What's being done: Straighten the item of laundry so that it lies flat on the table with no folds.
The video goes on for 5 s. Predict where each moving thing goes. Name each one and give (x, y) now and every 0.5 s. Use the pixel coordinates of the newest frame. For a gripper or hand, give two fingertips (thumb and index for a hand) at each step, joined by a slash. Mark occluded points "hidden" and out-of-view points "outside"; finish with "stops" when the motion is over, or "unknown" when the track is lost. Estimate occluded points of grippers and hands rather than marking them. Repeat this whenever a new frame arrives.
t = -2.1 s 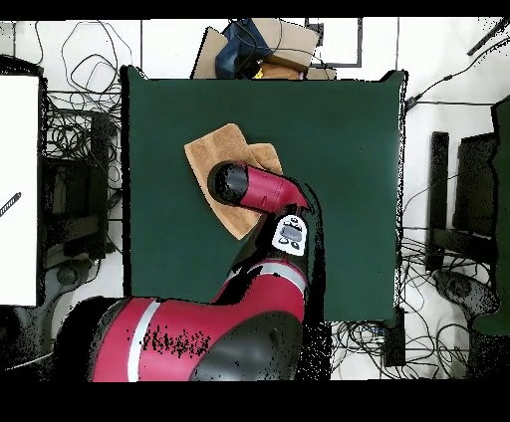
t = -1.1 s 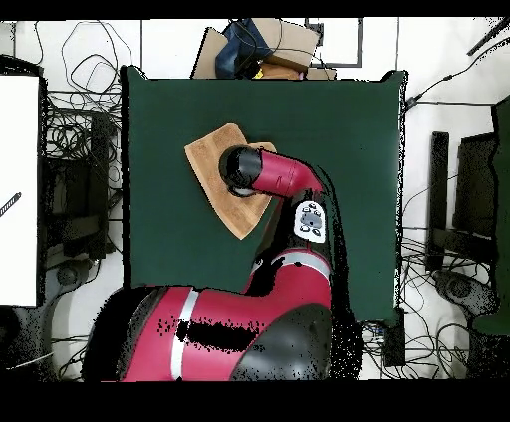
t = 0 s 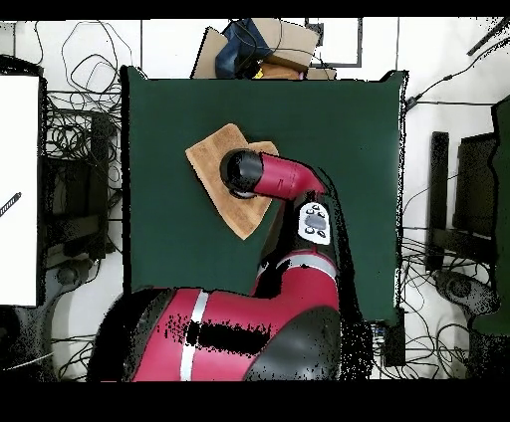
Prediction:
tan towel: (237, 176) (237, 176) (236, 173) (234, 166) (233, 164) (238, 172) (248, 182) (245, 191) (241, 190) (243, 186) (247, 183)
robot gripper: (248, 183)/(252, 184) (246, 182)/(250, 183) (243, 177)/(247, 178) (240, 170)/(244, 171) (239, 168)/(243, 169) (244, 176)/(248, 177) (254, 186)/(258, 187) (250, 195)/(254, 196) (247, 193)/(251, 194) (247, 189)/(256, 192) (242, 186)/(269, 193)

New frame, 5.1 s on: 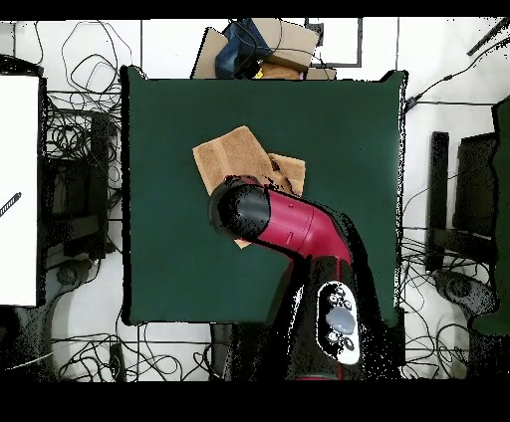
red bowl: hidden hidden hidden hidden (508, 72) (439, 98) (417, 79) (415, 54) (446, 88) hidden hidden
robot gripper: (241, 186)/(272, 193) (241, 186)/(272, 194) (244, 189)/(273, 197) (249, 196)/(277, 204) (253, 204)/(279, 211) (254, 207)/(280, 214) (253, 206)/(279, 213) (252, 204)/(278, 211) (253, 206)/(280, 213) (255, 212)/(281, 219) (254, 217)/(280, 224)
human hand: outside outside outside outside (506, 61)/(498, 53) (436, 78)/(423, 71) (411, 64)/(400, 59) (406, 49)/(398, 46) (437, 88)/(426, 86) outside outside

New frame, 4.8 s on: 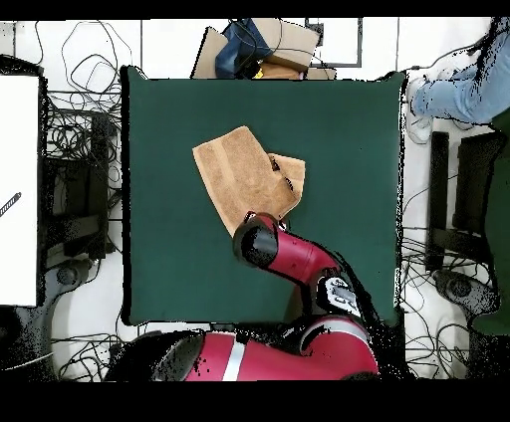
robot gripper: (254, 215)/(280, 222) (253, 220)/(279, 227) (253, 223)/(278, 230) (252, 224)/(277, 231) (251, 224)/(276, 231) (249, 224)/(274, 231) (244, 224)/(270, 231) (240, 225)/(266, 232) (242, 228)/(267, 235) stops

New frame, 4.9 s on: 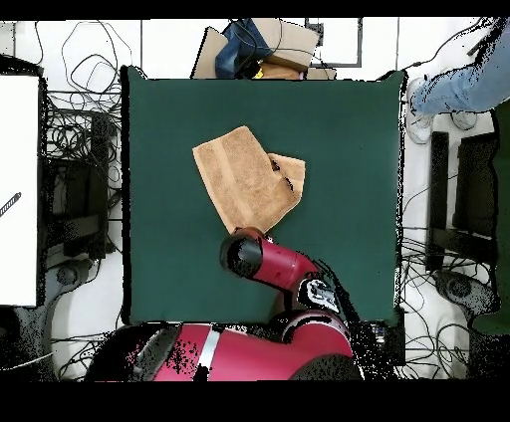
robot gripper: (243, 230)/(269, 236) (245, 225)/(271, 231) (248, 217)/(273, 224) (257, 217)/(265, 219) (259, 218)/(263, 219) (258, 217)/(262, 218) (255, 218)/(259, 219) (254, 222)/(258, 223) (255, 223)/(258, 224) (256, 220)/(260, 220) (254, 212)/(265, 215)

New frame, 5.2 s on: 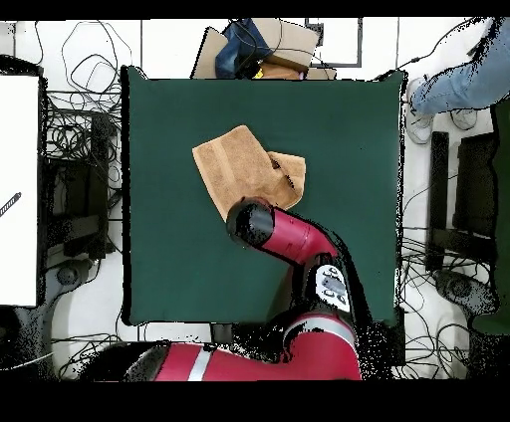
robot gripper: (251, 209)/(270, 213) (249, 202)/(276, 209) (249, 195)/(276, 202) (250, 191)/(277, 198) (253, 193)/(279, 200) (253, 193)/(279, 201) (253, 189)/(280, 196) (253, 184)/(280, 191) (252, 179)/(279, 186) (253, 174)/(280, 181) (253, 171)/(280, 179)

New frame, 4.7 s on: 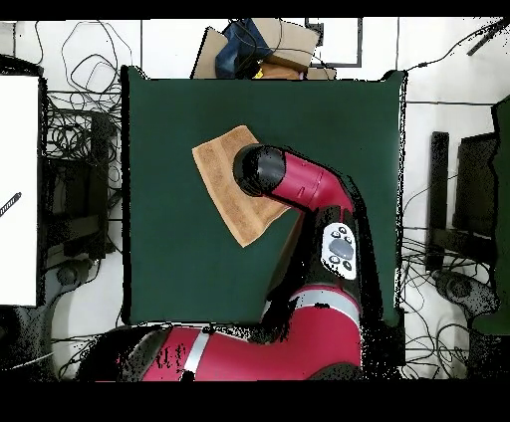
robot gripper: (253, 173)/(280, 180) (253, 171)/(280, 178) (253, 174)/(279, 182) (252, 178)/(277, 185) (251, 178)/(276, 186) (251, 178)/(276, 186) (257, 180)/(269, 184) (261, 181)/(265, 182) stops

